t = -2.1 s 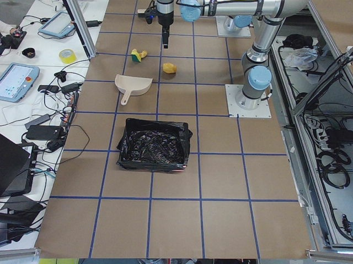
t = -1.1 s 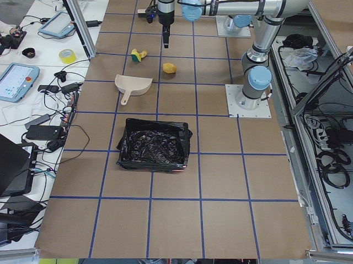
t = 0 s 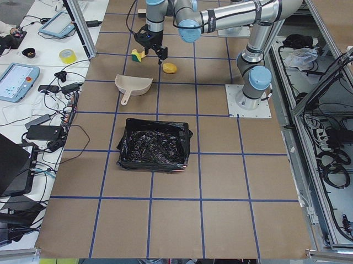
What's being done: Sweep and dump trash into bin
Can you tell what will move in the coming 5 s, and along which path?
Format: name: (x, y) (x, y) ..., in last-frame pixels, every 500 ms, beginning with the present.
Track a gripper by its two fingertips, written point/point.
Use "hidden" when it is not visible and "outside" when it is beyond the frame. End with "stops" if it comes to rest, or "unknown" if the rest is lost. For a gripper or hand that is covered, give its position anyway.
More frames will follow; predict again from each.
beige dustpan: (132, 86) (132, 86) (132, 86) (132, 86) (132, 86) (132, 86) (132, 84) (130, 81) (130, 78) (130, 76) (130, 74)
beige hand brush with black bristles: (152, 12) (152, 12) (152, 12) (152, 12) (152, 12) (151, 11) (150, 16) (149, 24) (148, 32) (147, 37) (147, 44)
left gripper: (147, 54)/(160, 64) (131, 66)/(148, 73) (126, 75)/(143, 80) (123, 83)/(139, 88) (119, 92)/(136, 96) (121, 95)/(133, 99) (122, 93)/(131, 96) (122, 89)/(129, 91) (122, 86)/(128, 87) (123, 85)/(129, 86) (124, 84)/(130, 84)
right gripper: outside (158, 1)/(159, 5) (160, 2)/(161, 7) (162, 4)/(163, 8) (164, 5)/(166, 10) (164, 5)/(166, 9) (164, 12)/(165, 15) (162, 22)/(163, 25) (161, 30)/(162, 34) (160, 35)/(160, 39) (159, 41)/(159, 45)

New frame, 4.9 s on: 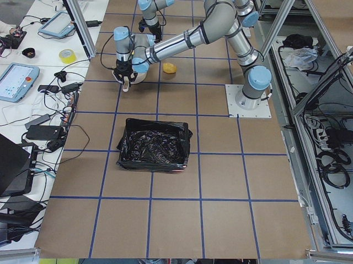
beige dustpan: (130, 74) (130, 74) (130, 74) (130, 74) (131, 73) (134, 75) (142, 79) (150, 82) (159, 82) (168, 83) (168, 83)
beige hand brush with black bristles: (147, 42) (146, 50) (145, 58) (146, 56) (149, 43) (156, 37) (169, 36) (175, 41) (175, 49) (175, 57) (169, 65)
curved toy croissant: hidden hidden hidden (133, 74) (133, 73) (137, 75) (145, 80) (153, 82) (163, 82) (172, 82) (172, 82)
left gripper: (124, 84)/(130, 84) (124, 84)/(130, 84) (124, 84)/(130, 84) (123, 83)/(129, 84) (123, 83)/(129, 84) (127, 85)/(133, 86) (135, 89)/(141, 90) (144, 91)/(150, 92) (153, 91)/(160, 92) (163, 91)/(170, 91) (163, 91)/(170, 91)
right gripper: (159, 40)/(159, 43) (158, 48)/(158, 51) (157, 56)/(157, 60) (157, 54)/(158, 58) (160, 41)/(161, 45) (169, 35)/(169, 39) (184, 35)/(184, 39) (190, 40)/(190, 44) (190, 48)/(189, 52) (189, 56)/(188, 60) (183, 66)/(183, 69)

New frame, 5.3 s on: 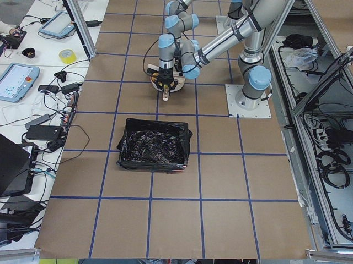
beige dustpan: (168, 83) (165, 80) (159, 75) (151, 71) (143, 75) (141, 91) (144, 117) (143, 123) (141, 130) (136, 134) (129, 135)
beige hand brush with black bristles: (165, 71) (162, 63) (155, 40) (149, 18) (150, 11) (150, 9) (151, 9) stops
curved toy croissant: (172, 82) (169, 80) (163, 74) (156, 70) (150, 75) (149, 92) (152, 119) (149, 129) (146, 139) (145, 145) (147, 148)
yellow toy potato: (157, 77) (155, 74) (148, 68) (140, 64) (131, 68) (128, 82) (131, 104) hidden hidden hidden hidden
left gripper: (163, 91)/(169, 91) (160, 88)/(167, 89) (154, 84)/(161, 84) (147, 81)/(153, 82) (138, 89)/(145, 89) (133, 106)/(140, 107) (132, 131)/(139, 134) (126, 138)/(132, 141) (120, 144)/(126, 148) (114, 146)/(119, 151) (108, 145)/(112, 151)
right gripper: (180, 72)/(179, 76) (177, 62)/(177, 66) (170, 39)/(170, 42) (164, 16)/(164, 20) (163, 8)/(164, 12) (163, 5)/(164, 8) (163, 5)/(164, 9) (163, 6)/(164, 10) (163, 7)/(164, 11) outside outside

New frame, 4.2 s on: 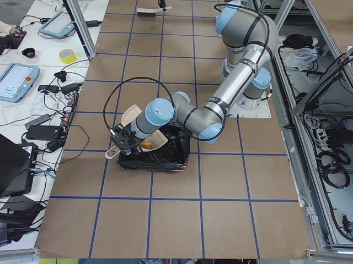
beige dustpan: (140, 133) (133, 134) (125, 136) (121, 136) (120, 132) (122, 116) (125, 100) (127, 87) (128, 82) stops
curved toy croissant: (145, 144) (146, 147) (148, 150) (151, 149) (156, 144) stops
left gripper: (117, 147)/(122, 151) (111, 146)/(115, 151) (105, 145)/(109, 150) (102, 140)/(104, 145) (101, 128)/(101, 134) (103, 114)/(105, 120) (106, 99)/(109, 106) (110, 89)/(114, 95) (117, 90)/(124, 92) (121, 91)/(128, 92) (122, 92)/(129, 93)

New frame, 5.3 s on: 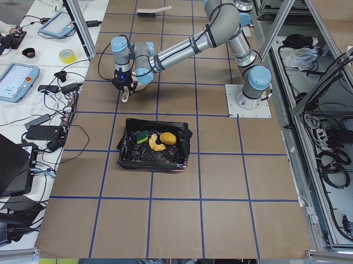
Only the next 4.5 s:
left gripper: (123, 93)/(130, 94) (125, 93)/(132, 95) (126, 94)/(133, 95) (126, 94)/(133, 95) (124, 90)/(132, 93) (121, 86)/(131, 90) (123, 77)/(133, 82) (131, 57)/(140, 66) (142, 48)/(149, 57) (155, 42)/(158, 52)

